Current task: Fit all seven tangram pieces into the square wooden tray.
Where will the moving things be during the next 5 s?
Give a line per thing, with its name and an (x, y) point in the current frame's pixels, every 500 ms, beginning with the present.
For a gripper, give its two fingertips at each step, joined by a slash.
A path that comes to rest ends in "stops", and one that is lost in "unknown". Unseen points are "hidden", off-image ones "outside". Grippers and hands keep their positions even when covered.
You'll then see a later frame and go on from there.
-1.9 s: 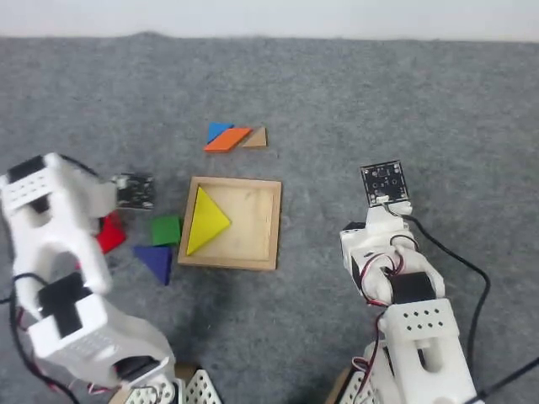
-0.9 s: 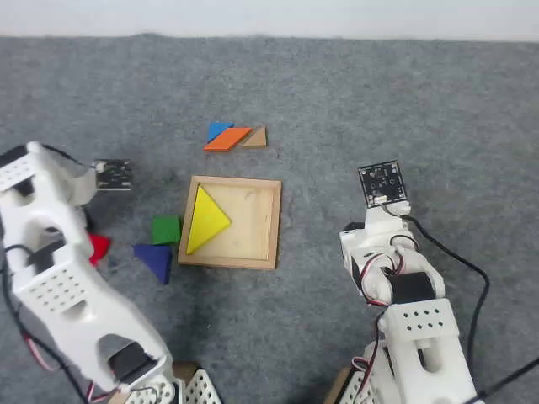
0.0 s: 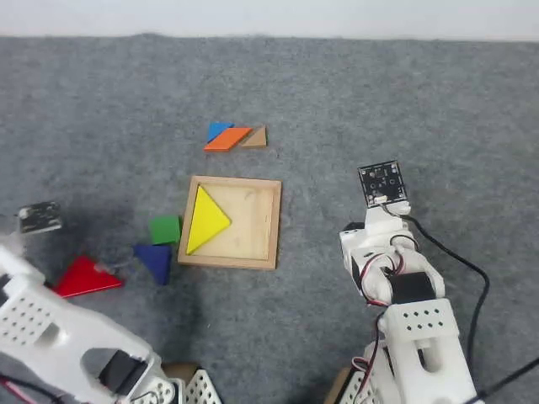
left gripper: (44, 300)/(42, 274) (81, 312)/(62, 275) (95, 313)/(69, 273) (72, 298)/(58, 264) (71, 277)/(57, 257) (76, 282)/(61, 258) (95, 296)/(70, 261) (101, 290)/(72, 258) (100, 291)/(72, 258) (96, 291)/(73, 258) (92, 291)/(74, 257)

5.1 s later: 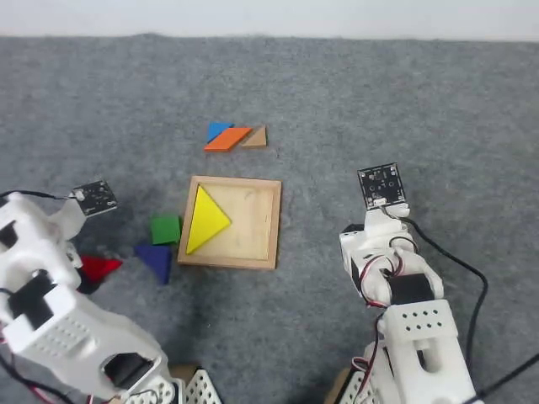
large red triangle: (83, 274) (82, 275) (80, 275) (81, 280) (81, 276) (87, 262) (145, 235) (189, 218) (205, 212) (212, 191) (215, 186)
left gripper: (91, 291)/(74, 257) (90, 291)/(74, 257) (88, 292)/(71, 258) (86, 296)/(72, 263) (73, 290)/(88, 254) (80, 274)/(97, 238) (139, 247)/(153, 213) (192, 230)/(188, 199) (220, 221)/(193, 198) (231, 185)/(196, 195) (227, 168)/(201, 195)

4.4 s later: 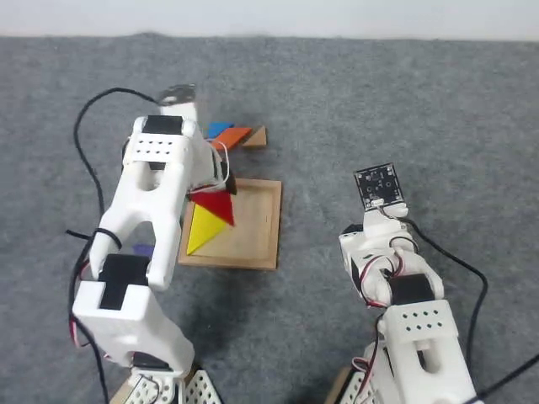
large red triangle: (212, 193) (211, 184) (227, 195) (240, 203) (240, 205) (237, 209) (239, 194) (239, 192) (237, 194) stops
left gripper: (233, 190)/(195, 195) (224, 166)/(197, 193) (238, 176)/(215, 205) (249, 184)/(229, 216) (248, 187)/(230, 220) (242, 192)/(229, 230) (243, 179)/(231, 217) stops
right gripper: (346, 231)/(353, 226) (346, 231)/(353, 226) (342, 226)/(349, 220) (333, 218)/(340, 212) (307, 201)/(312, 196) (297, 198)/(303, 192) (301, 193)/(307, 188) (302, 197)/(308, 192) (301, 202)/(307, 197) stops

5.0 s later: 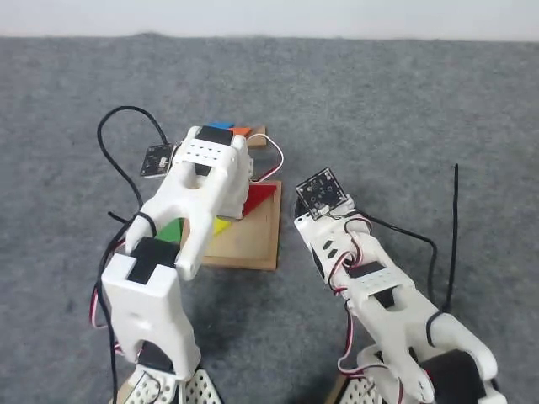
large red triangle: (237, 197) (237, 198) (234, 205) (231, 213) stops
square wooden tray: (231, 223) (231, 223) (227, 228) (221, 236) stops
large yellow triangle: (205, 221) (205, 221) (202, 224) (197, 228) stops
left gripper: (241, 175)/(231, 215) (254, 175)/(245, 211) (257, 179)/(248, 212) (254, 176)/(244, 210) (235, 173)/(224, 203) (191, 184)/(174, 204) (146, 195)/(124, 205) (117, 204)/(92, 211) (108, 203)/(86, 215) stops
right gripper: (298, 203)/(304, 198) (316, 192)/(322, 186) (322, 195)/(328, 189) (319, 192)/(325, 186) (310, 182)/(318, 175) (294, 179)/(305, 172) (278, 177)/(292, 169) (258, 158)/(278, 151) (250, 143)/(273, 143) (253, 145)/(275, 143) (255, 148)/(275, 143)

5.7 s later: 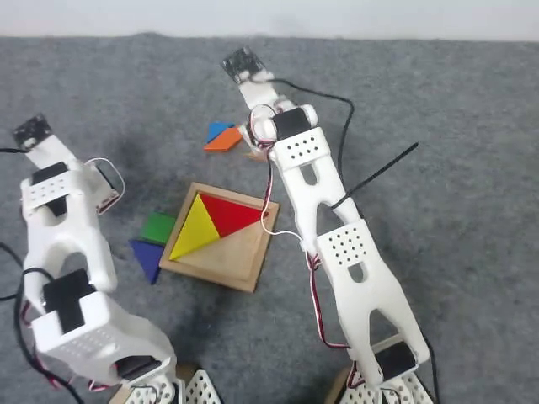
orange parallelogram: (227, 140) (226, 143) (225, 154) (224, 168) (224, 169) stops
small light blue triangle: (217, 130) (214, 132) (214, 137) (216, 143) (216, 144) (221, 152) (225, 157) stops
left gripper: (106, 202)/(84, 215) (106, 202)/(84, 215) (139, 183)/(117, 193) (181, 158)/(157, 165) (217, 137)/(193, 143) (222, 140)/(199, 143) (205, 141)/(181, 143) (181, 175)/(156, 177) (168, 221)/(143, 225) (169, 226)/(144, 230) (170, 227)/(145, 231)
right gripper: (257, 153)/(274, 144) (234, 152)/(251, 142) (259, 135)/(277, 126) (296, 115)/(316, 107) (316, 144)/(335, 137) (312, 186)/(331, 177) (289, 180)/(310, 173) (265, 164)/(286, 159) (253, 161)/(274, 158) (255, 166)/(273, 161) (257, 168)/(273, 162)

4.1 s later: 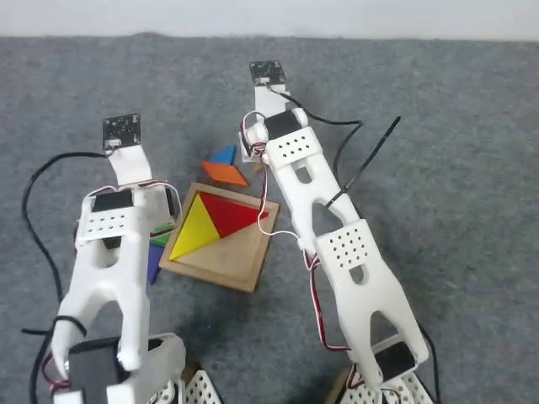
small tan triangle: (262, 162) hidden hidden hidden hidden hidden hidden hidden hidden hidden (195, 260)
left gripper: (168, 225)/(143, 229) (169, 226)/(144, 230) (167, 228)/(143, 232) (152, 228)/(131, 230) (128, 206)/(111, 207) (118, 211)/(98, 219) (120, 215)/(99, 226) stops
right gripper: (253, 163)/(274, 161) (255, 166)/(273, 161) (254, 168)/(269, 161) (236, 183)/(252, 174) (222, 253)/(234, 240) (210, 267)/(219, 253) (201, 269)/(210, 253) (209, 262)/(220, 246) (219, 257)/(232, 240) (214, 264)/(226, 248) (210, 271)/(221, 254)

